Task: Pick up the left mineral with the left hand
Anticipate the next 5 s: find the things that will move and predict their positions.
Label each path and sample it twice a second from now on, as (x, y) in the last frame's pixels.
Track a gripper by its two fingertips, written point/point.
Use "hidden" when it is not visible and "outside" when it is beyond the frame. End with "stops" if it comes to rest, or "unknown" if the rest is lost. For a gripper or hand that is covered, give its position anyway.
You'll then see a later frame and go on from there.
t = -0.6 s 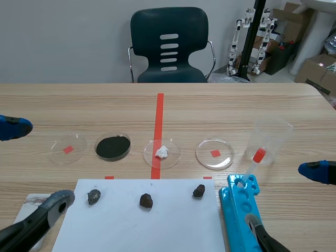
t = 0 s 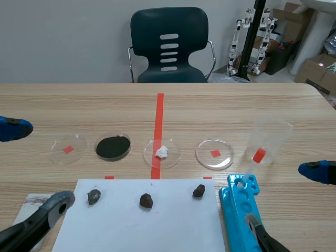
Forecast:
robot's left gripper: (27, 131)/(64, 188) (31, 178)/(65, 221) (51, 195)/(92, 200) (69, 182)/(113, 171) (73, 192)/(114, 181) (73, 196)/(114, 191) (71, 200)/(113, 196) (81, 199)/(104, 197) (89, 199)/(96, 199) (86, 186)/(92, 185) (66, 154)/(72, 155)

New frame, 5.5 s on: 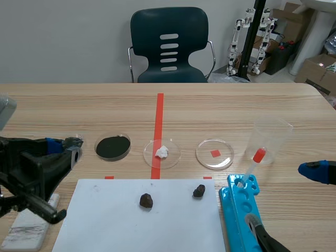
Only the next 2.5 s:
grey mineral rock: (73, 144) (94, 159) stops
robot's left gripper: (68, 148)/(74, 151) (86, 162)/(92, 168) stops

